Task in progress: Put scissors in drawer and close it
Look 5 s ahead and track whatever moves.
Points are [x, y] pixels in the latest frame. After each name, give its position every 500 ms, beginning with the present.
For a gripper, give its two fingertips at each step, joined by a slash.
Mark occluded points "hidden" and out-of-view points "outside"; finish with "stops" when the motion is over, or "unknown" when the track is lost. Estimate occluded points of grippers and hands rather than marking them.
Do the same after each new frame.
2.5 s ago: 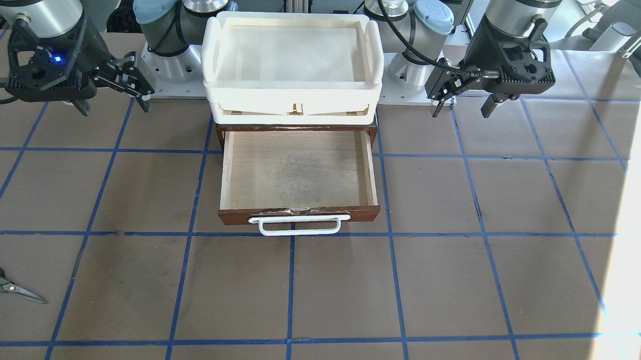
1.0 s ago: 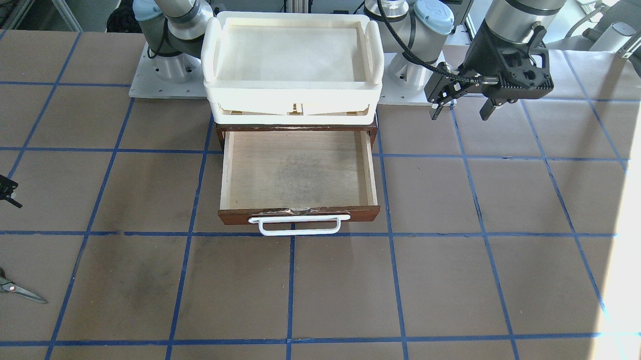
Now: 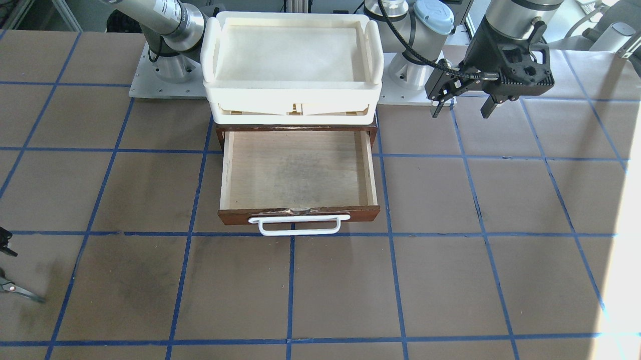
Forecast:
orange-handled scissors: [4, 286] [4, 286] [4, 286] [4, 286] [4, 283] [3, 280] [2, 282] [37, 268] [122, 237] [214, 207] [272, 188]
robot's right gripper: [65, 248]/[48, 279] [69, 251]/[55, 280] [67, 253]/[55, 281] [69, 254]/[58, 281] [68, 257]/[59, 276] [61, 261]/[55, 274] [43, 266]/[35, 281] [75, 257]/[66, 272] [169, 229]/[162, 245] [254, 196]/[250, 212] [290, 172]/[288, 186]

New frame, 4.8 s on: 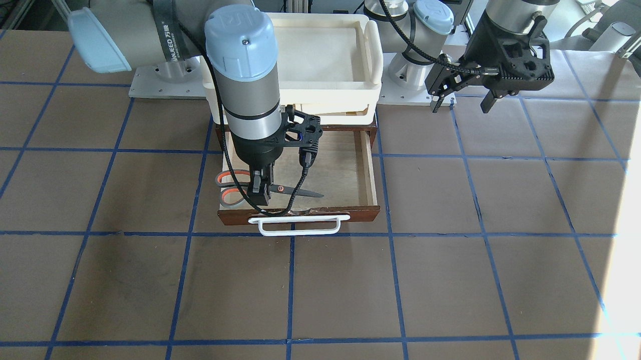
orange-handled scissors: [265, 190] [279, 186] [293, 183] [302, 179] [299, 177] [300, 179] stops
robot's right gripper: [281, 180]/[278, 195] [295, 167]/[294, 181] [310, 166]/[309, 180] [317, 165]/[315, 179] [313, 161]/[311, 175] [316, 164]/[314, 177] [316, 164]/[314, 178] [316, 164]/[314, 177] [320, 162]/[318, 175] stops

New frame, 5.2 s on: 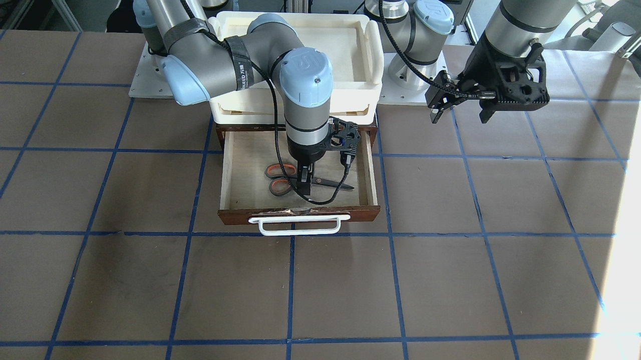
orange-handled scissors: [304, 181] [304, 181] [304, 181] [304, 181] [304, 181] [304, 181] [304, 181] [304, 181] [304, 176] [304, 171] [304, 165]
wooden drawer with white handle: [298, 178] [298, 178] [298, 178] [298, 178] [298, 178] [298, 178] [298, 178] [298, 178] [298, 173] [298, 168] [297, 163]
robot's left gripper: [486, 111]/[438, 114] [489, 110]/[441, 114] [490, 115]/[442, 119] [488, 127]/[439, 131] [465, 170]/[417, 175] [423, 215]/[379, 222] [387, 233]/[346, 243] [369, 234]/[331, 244] [365, 224]/[328, 234] [362, 210]/[325, 220] [363, 194]/[325, 204]
robot's right gripper: [320, 154]/[317, 181] [317, 151]/[311, 188] [255, 163]/[236, 202] [197, 171]/[158, 202] [184, 147]/[134, 162] [177, 129]/[126, 137] [179, 130]/[128, 138] [180, 130]/[129, 138] stops

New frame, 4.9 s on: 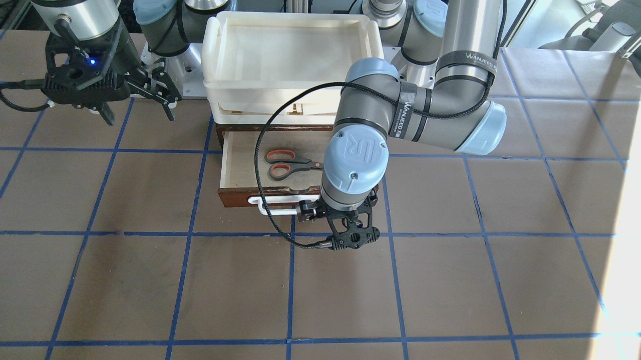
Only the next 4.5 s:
orange-handled scissors: [304, 166] [304, 157] [303, 151] hidden hidden hidden hidden hidden hidden hidden
wooden drawer with white handle: [297, 164] [297, 156] [297, 150] [297, 146] [297, 141] stops
robot's left gripper: [363, 197]/[325, 206] [361, 183]/[323, 192] [362, 170]/[324, 179] [360, 158]/[323, 167] [356, 147]/[319, 156] [355, 142]/[319, 150] [356, 142]/[319, 151] [362, 189]/[320, 197] [404, 204]/[357, 206] [458, 184]/[407, 187]

